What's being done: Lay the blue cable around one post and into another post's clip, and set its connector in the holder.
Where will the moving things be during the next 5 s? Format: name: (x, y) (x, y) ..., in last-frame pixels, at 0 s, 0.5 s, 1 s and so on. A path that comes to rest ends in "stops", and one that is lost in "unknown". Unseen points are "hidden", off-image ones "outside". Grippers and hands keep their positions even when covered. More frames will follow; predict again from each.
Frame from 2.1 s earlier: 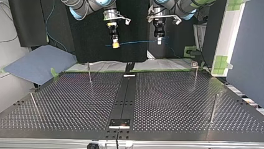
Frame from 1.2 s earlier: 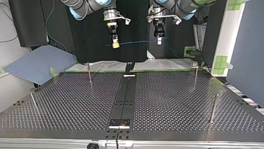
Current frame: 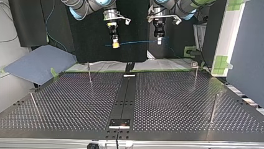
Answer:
blue cable: (148, 42) (148, 42) (148, 42) (148, 42) (148, 43) (148, 44) (148, 45) (149, 53) (152, 59) (163, 66) (176, 71)
robot's left gripper: (159, 43) (159, 44) (159, 44) (156, 43) (155, 43) (157, 42) (156, 50) (164, 54) (173, 59) (191, 69) (211, 78)
robot's right gripper: (116, 45) (116, 45) (116, 45) (117, 46) (118, 39) (117, 38) (117, 47) (116, 59) (116, 68) (120, 72) (125, 74)

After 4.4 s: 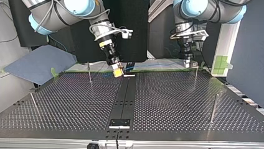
blue cable: (161, 65) (174, 70) (186, 76) (197, 84) (204, 93) (207, 99) (206, 103) (203, 107) (199, 106) (195, 105) (193, 104)
robot's left gripper: (186, 66) (207, 76) (230, 86) (242, 98) (254, 113) (254, 119) (251, 120) (239, 116) (232, 113) (222, 107) (216, 102)
robot's right gripper: (119, 72) (124, 73) (133, 77) (143, 81) (150, 85) (151, 90) (152, 96) (150, 108) (145, 108) (142, 101) (140, 96)

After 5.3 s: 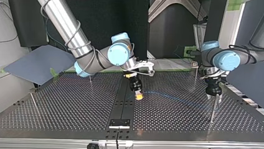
blue cable: (192, 103) (188, 103) (180, 107) (173, 103) (168, 100) (164, 93) (161, 93) (162, 92) (163, 91) (164, 89) (165, 88)
robot's left gripper: (214, 100) (209, 97) (207, 95) (207, 95) (205, 95) stops
robot's right gripper: (139, 94) (132, 91) (114, 91) (99, 89) (87, 79) (71, 73) (66, 71) (71, 58) (77, 50) (69, 54) (71, 52)

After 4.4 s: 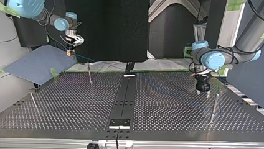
blue cable: (164, 90) (164, 88) (165, 86) (165, 85) (166, 85) (166, 84) stops
robot's left gripper: (203, 95) (203, 95) (203, 95) (196, 94) (190, 89) (191, 84) (206, 78) (225, 79) (248, 85) (242, 93) (236, 102)

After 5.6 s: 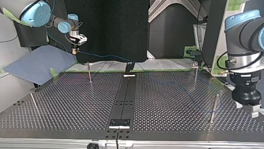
robot's left gripper: (246, 111) (249, 113) (230, 96) (226, 89) (225, 83) (227, 82) (225, 82) (220, 82) (195, 76) (178, 67) (165, 59)

